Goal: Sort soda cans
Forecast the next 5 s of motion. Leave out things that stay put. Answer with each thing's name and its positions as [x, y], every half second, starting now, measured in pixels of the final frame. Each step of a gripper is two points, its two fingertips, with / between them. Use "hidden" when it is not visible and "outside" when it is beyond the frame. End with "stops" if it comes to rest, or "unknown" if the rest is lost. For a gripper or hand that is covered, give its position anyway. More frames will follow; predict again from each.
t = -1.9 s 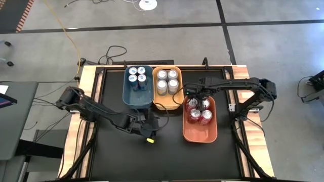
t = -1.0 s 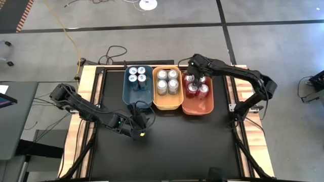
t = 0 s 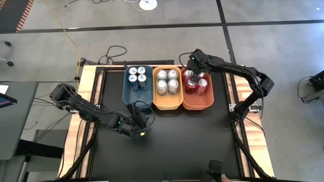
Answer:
left gripper: [142, 126]/[142, 124] [142, 126]/[142, 124] [143, 125]/[143, 123] [147, 125]/[147, 123] [159, 117]/[159, 116] [158, 109]/[158, 108] [145, 105]/[145, 104] [139, 105]/[139, 104] [136, 104]/[136, 103] [133, 103]/[133, 102] [133, 103]/[133, 102]
right gripper: [194, 71]/[194, 73] [195, 72]/[194, 74] [198, 69]/[198, 71] [199, 89]/[199, 90] [194, 101]/[194, 102] [195, 103]/[195, 104] [196, 104]/[196, 105] [201, 101]/[201, 102] [202, 103]/[202, 104] [205, 103]/[205, 104] [208, 102]/[208, 103]

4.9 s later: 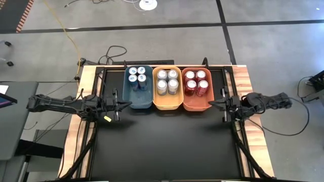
left gripper: [133, 103]/[133, 102] [133, 103]/[133, 102] [131, 103]/[131, 102] [131, 103]/[131, 102] [127, 104]/[127, 103] [126, 104]/[126, 103] [127, 103]/[127, 102] stops

